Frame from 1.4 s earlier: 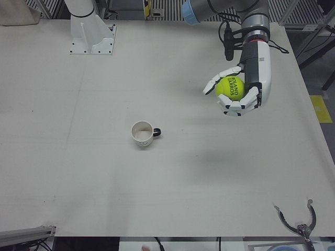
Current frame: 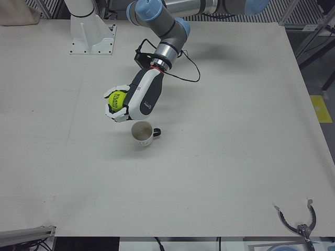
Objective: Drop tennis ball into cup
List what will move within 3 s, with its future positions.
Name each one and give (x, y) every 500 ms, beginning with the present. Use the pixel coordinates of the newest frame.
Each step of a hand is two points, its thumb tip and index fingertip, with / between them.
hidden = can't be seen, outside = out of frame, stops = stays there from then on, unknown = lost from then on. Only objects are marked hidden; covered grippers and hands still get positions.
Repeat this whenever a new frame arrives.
yellow tennis ball: (118, 101) (118, 100) (118, 100) (119, 101) (127, 112) (135, 122) (143, 132)
white five-fingered robot hand: (105, 97)/(107, 105) (102, 96)/(106, 104) (102, 97)/(106, 105) (104, 98)/(107, 106) (105, 97)/(109, 118) (107, 96)/(112, 130) (108, 95)/(115, 142)

